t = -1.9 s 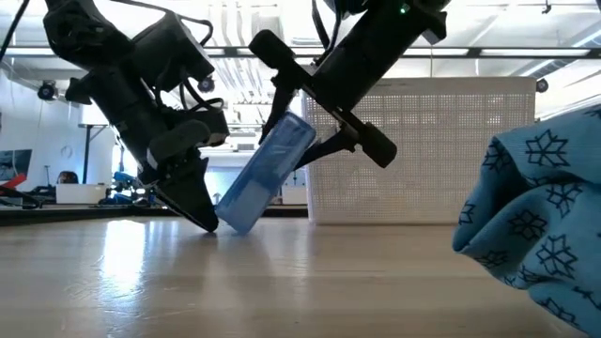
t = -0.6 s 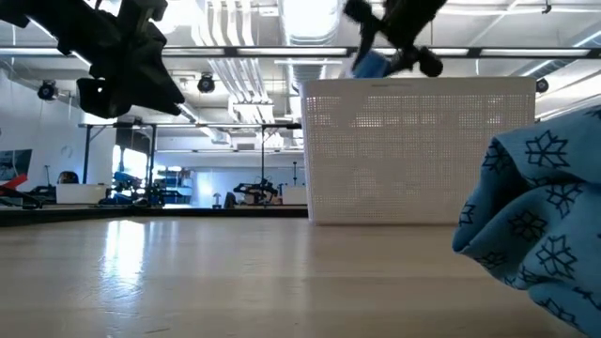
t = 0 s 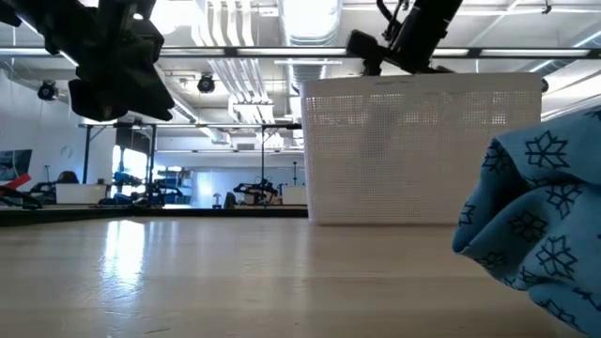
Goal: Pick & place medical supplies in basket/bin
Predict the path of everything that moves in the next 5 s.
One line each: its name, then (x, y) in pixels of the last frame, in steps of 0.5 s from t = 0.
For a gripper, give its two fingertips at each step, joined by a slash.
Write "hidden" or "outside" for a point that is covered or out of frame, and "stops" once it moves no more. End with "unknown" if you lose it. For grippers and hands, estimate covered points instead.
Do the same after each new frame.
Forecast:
robot's left gripper: (171, 114)/(174, 107) (177, 124)/(180, 118) (179, 118)/(182, 112) (193, 68)/(194, 62) (189, 15)/(185, 3) (185, 9)/outside (188, 21)/(184, 10) (164, 40)/(160, 30) (145, 49)/(140, 39) (139, 49)/(133, 40) (139, 50)/(133, 40)
robot's right gripper: (364, 109)/(392, 121) (391, 50)/(422, 65) (378, 10)/(405, 36) outside/(437, 10) outside outside outside outside outside outside outside/(494, 29)

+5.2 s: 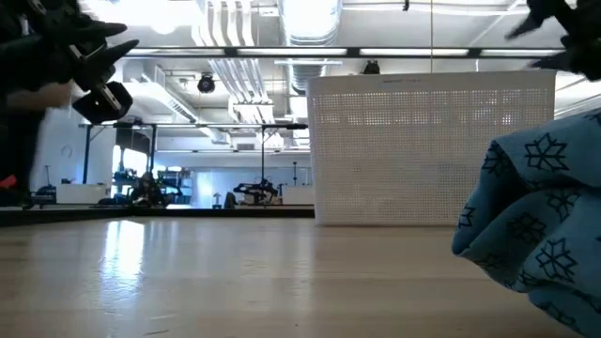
white perforated basket: (431, 148) (431, 148) (408, 147) (388, 146) (374, 145) (359, 144) (353, 144) stops
robot's left gripper: (139, 53)/(134, 44) (139, 64)/(134, 54) (139, 64)/(134, 54) (139, 73)/(134, 63) (138, 71)/(133, 62) (137, 71)/(132, 61) (137, 85)/(133, 76) (139, 74)/(134, 64) (144, 78)/(139, 71) (156, 107)/(153, 103) (156, 108)/(153, 104)
robot's right gripper: (502, 33)/(521, 59) (509, 38)/(532, 62) (499, 73)/(518, 104) (473, 50)/(473, 95) (471, 49)/(480, 80) (498, 48)/(479, 97) outside/(485, 36) (511, 26)/(471, 74) (500, 50)/(466, 90) stops

